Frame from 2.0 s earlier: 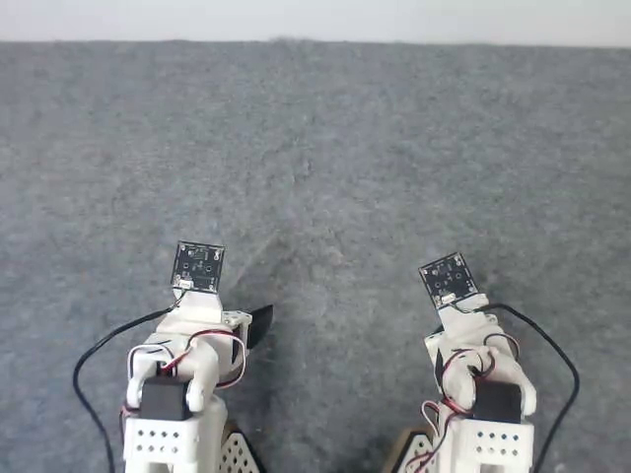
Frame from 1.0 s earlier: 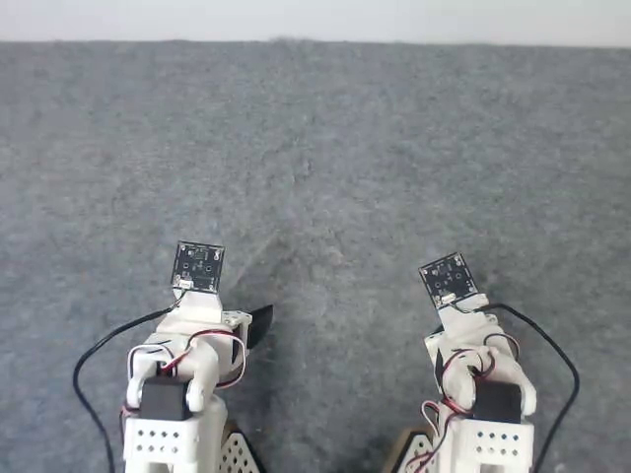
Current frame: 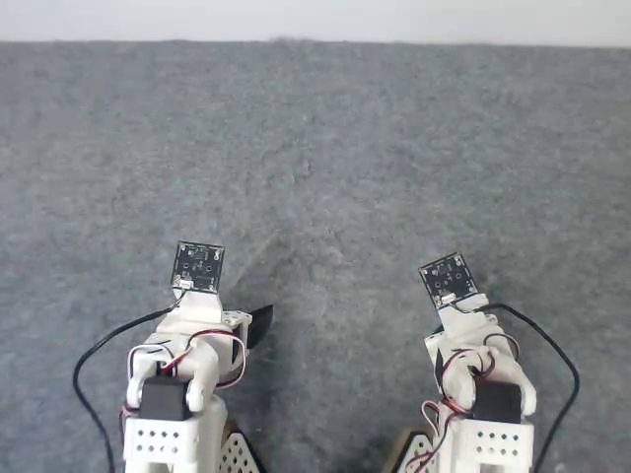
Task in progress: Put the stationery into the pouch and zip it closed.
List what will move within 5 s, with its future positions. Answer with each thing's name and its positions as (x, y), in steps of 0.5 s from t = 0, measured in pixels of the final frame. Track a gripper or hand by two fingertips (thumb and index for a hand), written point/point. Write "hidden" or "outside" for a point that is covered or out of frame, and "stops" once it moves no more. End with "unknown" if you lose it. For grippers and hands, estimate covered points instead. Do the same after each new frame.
human hand: outside outside outside outside outside outside outside outside (123, 390)/(97, 379) (254, 353)/(228, 327) (363, 334)/(335, 291)

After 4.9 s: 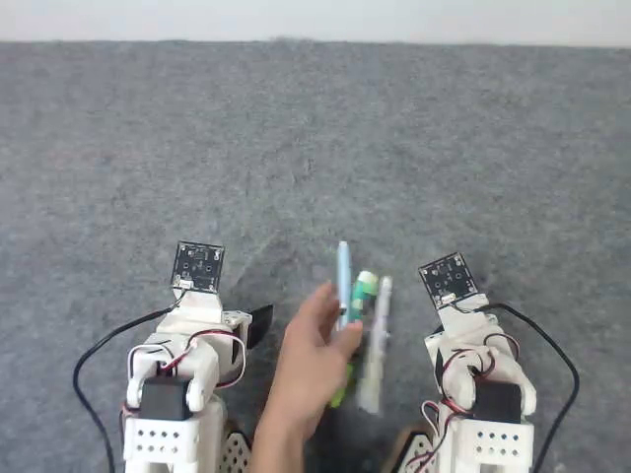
light blue pen: (343, 305) (336, 313) (335, 316) (335, 316) (346, 317) (374, 317) (384, 317) stops
pink eraser: hidden (365, 309) (365, 309) (365, 309) (372, 310) (391, 312) (398, 312) stops
green and white glue stick: (359, 305) (382, 319) (391, 324) (391, 323) (396, 323) (411, 324) (416, 324) stops
green and black marker: (354, 347) (388, 340) (405, 342) (411, 319) (415, 280) (421, 279) stops
lilac and cream pen: (377, 345) (406, 353) (419, 356) (422, 349) (424, 340) hidden hidden hidden hidden hidden hidden
human hand: (358, 324)/(332, 286) (385, 373)/(347, 313) (398, 418)/(390, 360) (398, 421)/(429, 372) (393, 398)/(413, 335) (376, 392)/(396, 314) (344, 385)/(334, 283) outside outside outside outside

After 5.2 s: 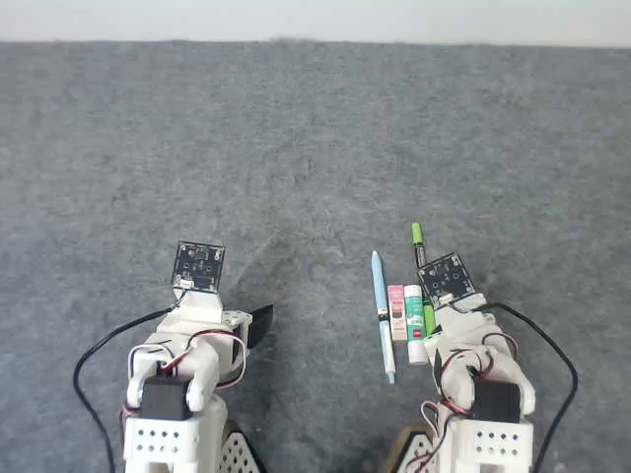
blue-trimmed mesh zip pouch: hidden hidden (207, 133) (296, 236) (300, 236) (301, 235) (303, 235) stops
left gripper: (210, 302)/(272, 305) (210, 302)/(272, 305) (210, 302)/(272, 305) (210, 302)/(272, 305) (210, 302)/(272, 305) (210, 302)/(272, 305) (216, 302)/(278, 308) (231, 304)/(293, 314) (218, 300)/(279, 306) (182, 291)/(234, 291) (168, 288)/(215, 284)
right gripper: (440, 315)/(452, 310) (440, 315)/(452, 310) (440, 315)/(452, 310) (440, 315)/(452, 310) (440, 315)/(452, 310) (440, 315)/(452, 310) (438, 316)/(450, 310) (435, 316)/(447, 310) (423, 317)/(435, 310) (396, 295)/(410, 285) (324, 285)/(346, 265)
human hand: outside outside (189, 227)/(126, 199) (269, 280)/(237, 258) (173, 344)/(163, 285) (44, 432)/(41, 327) outside outside outside outside outside

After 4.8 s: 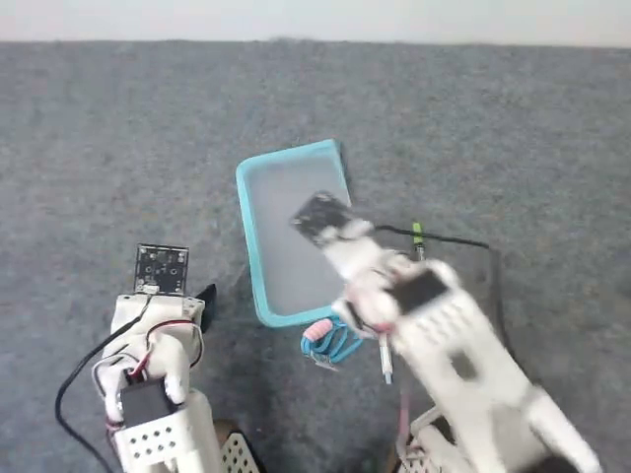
blue-trimmed mesh zip pouch: (307, 234) (307, 234) (291, 216) (276, 198) (274, 195) (273, 192) (273, 192) (273, 193) (274, 195) (274, 198) (280, 203)
left gripper: (168, 288)/(215, 284) (168, 288)/(215, 284) (168, 288)/(215, 284) (168, 288)/(215, 284) (168, 287)/(215, 283) (168, 286)/(215, 281) (168, 286)/(215, 281) (168, 286)/(215, 281) (168, 286)/(215, 281) (168, 286)/(215, 281) (179, 275)/(231, 273)
right gripper: (338, 272)/(355, 258) (304, 305)/(333, 275) (307, 279)/(338, 254) (310, 254)/(342, 233) (306, 266)/(343, 251) (304, 278)/(343, 271) (303, 287)/(333, 286) (309, 288)/(321, 286) (331, 277)/(342, 273) (353, 266)/(363, 261) (364, 266)/(375, 260)

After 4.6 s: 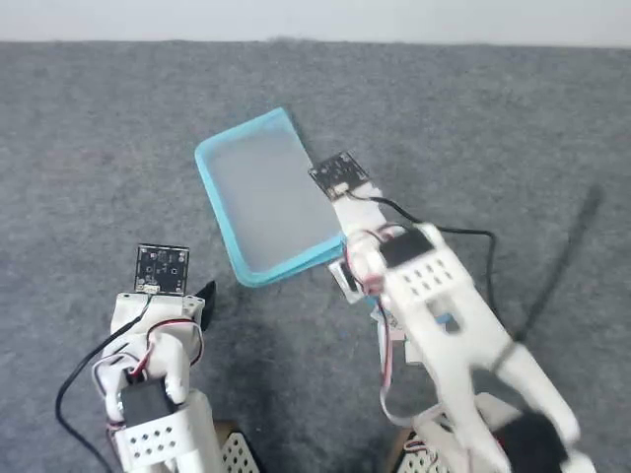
blue-trimmed mesh zip pouch: (274, 198) (281, 204) (287, 206) (267, 197) (246, 197) (238, 209) (235, 220) (244, 224) (241, 226) (227, 212) (222, 194)
left gripper: (168, 286)/(215, 281) (182, 273)/(235, 271) (193, 247)/(254, 248) (227, 226)/(289, 233) (243, 236)/(299, 244) (197, 240)/(257, 239) (176, 248)/(239, 244) (242, 269)/(305, 286) (249, 268)/(311, 288) (233, 257)/(299, 267) (219, 251)/(287, 255)
right gripper: (357, 264)/(368, 258) (366, 267)/(377, 260) (373, 266)/(384, 259) (355, 240)/(367, 233) (338, 232)/(350, 224) (333, 259)/(344, 250) (331, 278)/(341, 269) (335, 270)/(345, 261) (324, 274)/(333, 264) (323, 272)/(332, 262) (329, 274)/(339, 264)

